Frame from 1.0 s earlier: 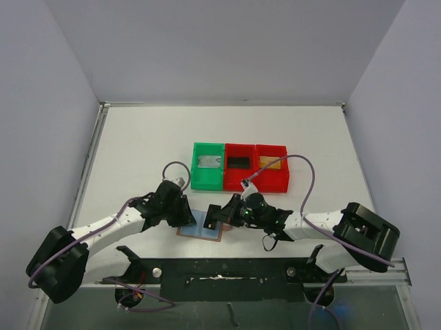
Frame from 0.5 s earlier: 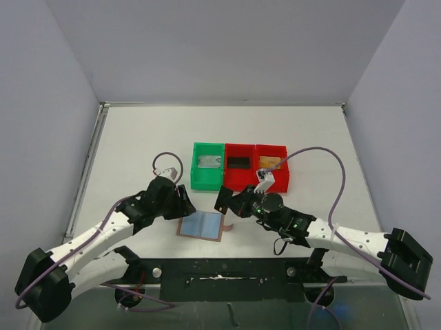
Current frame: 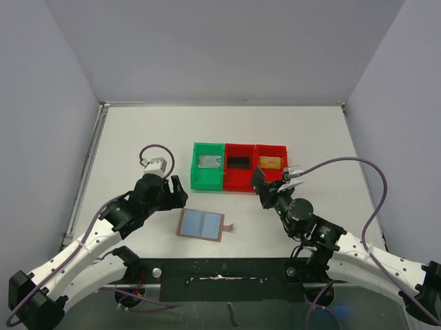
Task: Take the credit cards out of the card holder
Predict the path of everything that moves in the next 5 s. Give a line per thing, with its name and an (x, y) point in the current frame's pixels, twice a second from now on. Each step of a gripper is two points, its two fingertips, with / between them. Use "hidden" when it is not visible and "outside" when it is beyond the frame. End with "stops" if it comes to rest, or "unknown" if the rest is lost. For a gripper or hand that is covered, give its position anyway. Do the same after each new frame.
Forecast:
black credit card: (258, 177) (262, 154) (245, 157) hidden hidden hidden hidden hidden (239, 162) stops
robot's left gripper: (170, 197)/(187, 196) (162, 191)/(180, 191) (160, 188)/(179, 189) (160, 188)/(179, 189) (160, 188)/(179, 189) (160, 188)/(179, 188) (160, 188)/(179, 188) (161, 188)/(180, 189) (161, 188)/(180, 189) (163, 191)/(183, 192) (178, 208)/(194, 206)
robot's right gripper: (257, 181)/(257, 181) (263, 159)/(263, 159) (241, 157)/(241, 157) (240, 159)/(240, 159) (240, 158)/(240, 158) (238, 160)/(239, 158) (238, 163)/(240, 158) (237, 164)/(240, 157) (236, 157)/(241, 148) (237, 157)/(253, 154) (210, 208)/(225, 210)

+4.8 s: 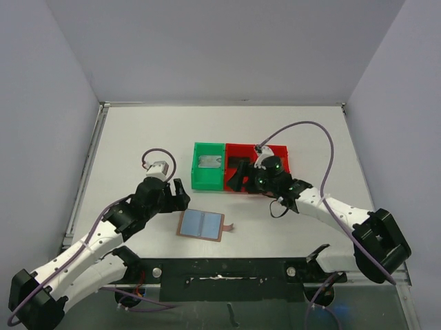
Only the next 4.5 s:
robot's left gripper: (171, 199)/(189, 198) (180, 211)/(196, 209) (181, 216)/(196, 213) (186, 223)/(198, 221) (189, 223)/(198, 221) (187, 222)/(198, 219) (182, 221)/(194, 218) (189, 222)/(194, 221) (192, 225)/(195, 224) (179, 207)/(191, 204)
robot's right gripper: (227, 183)/(240, 184) (208, 216)/(224, 219) (209, 217)/(222, 220) (208, 221)/(219, 225) (210, 222)/(213, 223) (210, 222)/(210, 222) (210, 223)/(210, 223) (209, 223)/(209, 223) (209, 223)/(210, 223) (223, 204)/(243, 209)

